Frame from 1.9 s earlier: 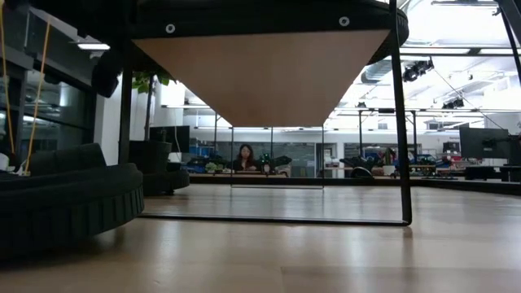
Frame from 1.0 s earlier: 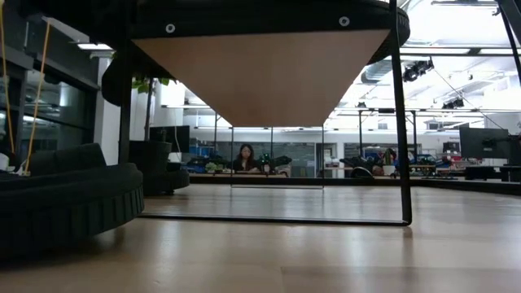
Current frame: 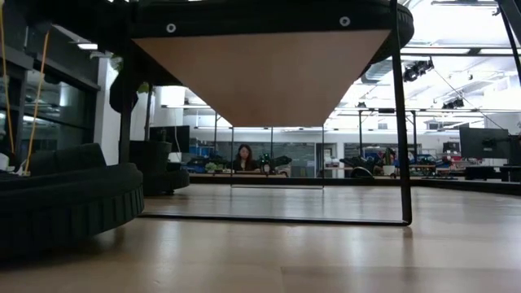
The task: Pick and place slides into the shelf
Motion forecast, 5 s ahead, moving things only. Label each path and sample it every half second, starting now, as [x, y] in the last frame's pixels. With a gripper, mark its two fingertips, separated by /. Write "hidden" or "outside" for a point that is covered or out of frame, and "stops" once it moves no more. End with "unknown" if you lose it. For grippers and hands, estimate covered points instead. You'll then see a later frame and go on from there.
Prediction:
black slide sandal: [263, 57] [269, 58] [274, 59] stops
left gripper: [225, 50]/[221, 67] [230, 52]/[226, 68] [234, 53]/[230, 69] [223, 44]/[218, 73] [204, 36]/[198, 71] [175, 27]/[166, 59] [158, 17]/[144, 46] [142, 14]/[122, 31] [112, 2]/[85, 6] [111, 28]/[94, 55] [110, 81]/[83, 99]

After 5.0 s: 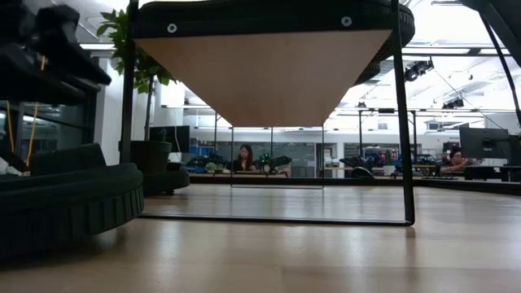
black slide sandal: [99, 172] [99, 172] [99, 172] [99, 172] [99, 172] [101, 172] [105, 172] [110, 171] [114, 168] [114, 153] [117, 119]
left gripper: [110, 81]/[83, 99] [59, 92]/[20, 90] outside outside [27, 129]/[16, 155] [39, 140]/[30, 167] [64, 146]/[44, 168] [82, 153]/[66, 167] [87, 145]/[78, 158] [92, 133]/[83, 145] [99, 104]/[91, 116]

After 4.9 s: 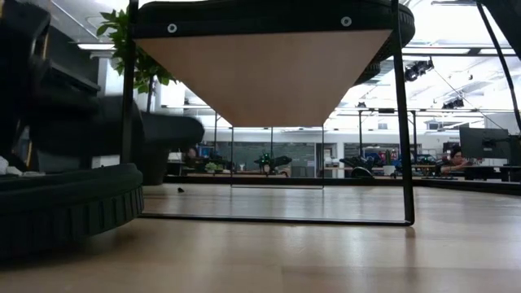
black slide sandal: [116, 128] [120, 86] [123, 43] [127, 9] [129, 5] [130, 4] [129, 7] [154, 17] [183, 21] hidden hidden

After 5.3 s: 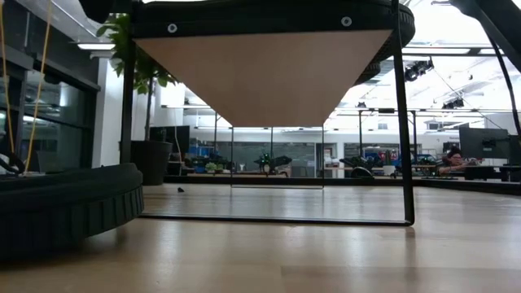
right gripper: outside outside outside outside outside [313, 41]/[322, 69] [315, 44]/[324, 73] [319, 50]/[329, 81] [321, 60]/[330, 90] [321, 65]/[329, 95] [322, 69]/[330, 98]

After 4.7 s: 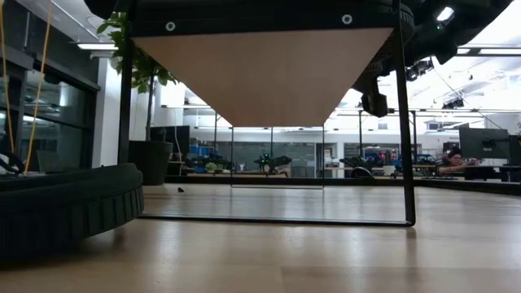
black slide sandal: [274, 57] [275, 57] [275, 57] [282, 60] [293, 65] [293, 66] stops
black slide sandal: [275, 21] [276, 21] [276, 21] [284, 25] [297, 32] stops
wooden shelf with black metal frame: [269, 99] [270, 99] [271, 99] [279, 101] [291, 103] stops
right gripper: [321, 67]/[329, 96] [323, 70]/[332, 99] [326, 73]/[334, 102] [331, 75]/[339, 103] [339, 80]/[348, 108] [340, 84]/[348, 109] [336, 82]/[342, 100] [334, 81]/[339, 94] [336, 83]/[342, 98] [334, 82]/[340, 97] [314, 71]/[319, 84]

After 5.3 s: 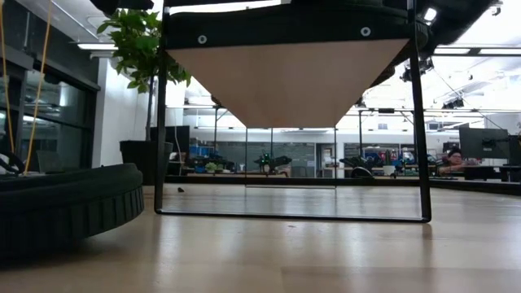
black slide sandal: [295, 70] [295, 70] [295, 70] [295, 70] [295, 70] [295, 70] [295, 70] [294, 70] [294, 66] [295, 59] [295, 59]
black slide sandal: [297, 32] [297, 32] [297, 32] [297, 32] [297, 32] [297, 32] [297, 32] [296, 31] [294, 25] [291, 14] [291, 14]
right gripper: [297, 65]/[301, 78] [277, 57]/[281, 70] outside outside outside outside outside outside outside outside outside

